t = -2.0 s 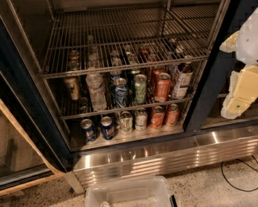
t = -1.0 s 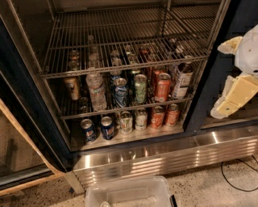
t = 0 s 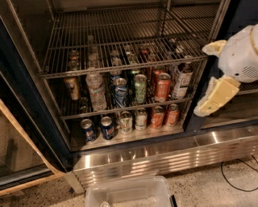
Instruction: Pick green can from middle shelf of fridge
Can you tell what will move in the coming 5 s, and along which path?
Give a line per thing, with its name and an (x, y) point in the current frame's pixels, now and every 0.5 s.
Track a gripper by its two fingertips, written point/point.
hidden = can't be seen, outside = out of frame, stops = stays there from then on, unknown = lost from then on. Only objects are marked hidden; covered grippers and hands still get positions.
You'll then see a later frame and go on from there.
robot gripper: (203, 50)/(196, 113) (192, 52)/(182, 114) (183, 55)/(169, 114) (177, 58)/(161, 114) (171, 62)/(152, 113) (167, 64)/(147, 114) (163, 68)/(140, 115) (161, 72)/(132, 116) (161, 76)/(127, 117) (158, 79)/(125, 116) (156, 82)/(124, 116)

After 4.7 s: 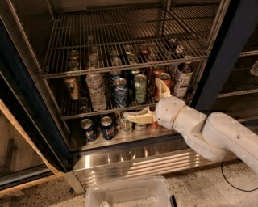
robot gripper: (156, 80)/(124, 116) (157, 83)/(124, 116) (158, 86)/(125, 116) (158, 86)/(126, 114) (157, 84)/(127, 109) (155, 83)/(127, 106) (152, 84)/(127, 103) (152, 85)/(128, 104) (152, 87)/(129, 102) (149, 80)/(130, 93) (149, 80)/(130, 92)

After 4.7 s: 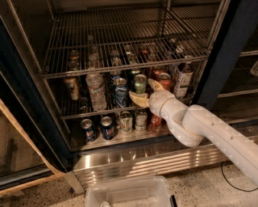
green can: (140, 89) (140, 89) (140, 89) (140, 89) (140, 89) (140, 90) (142, 90) (144, 90) (146, 91) (147, 93) (150, 95)
robot gripper: (149, 80)/(129, 93) (149, 80)/(130, 92) (148, 79)/(131, 91) (147, 78)/(132, 89) (147, 78)/(132, 88) (147, 78)/(132, 89) (150, 78)/(133, 88) (153, 78)/(136, 88) (154, 79)/(137, 89) (156, 80)/(139, 91) (158, 82)/(141, 92)

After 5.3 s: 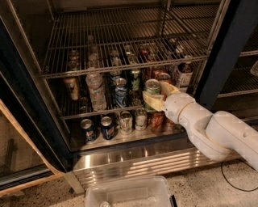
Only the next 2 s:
green can: (152, 96) (157, 97) (162, 98) (165, 99) (167, 99)
robot gripper: (161, 82)/(143, 93) (166, 84)/(148, 94) (172, 85)/(153, 95) (176, 85)/(156, 95) (178, 86)/(158, 96)

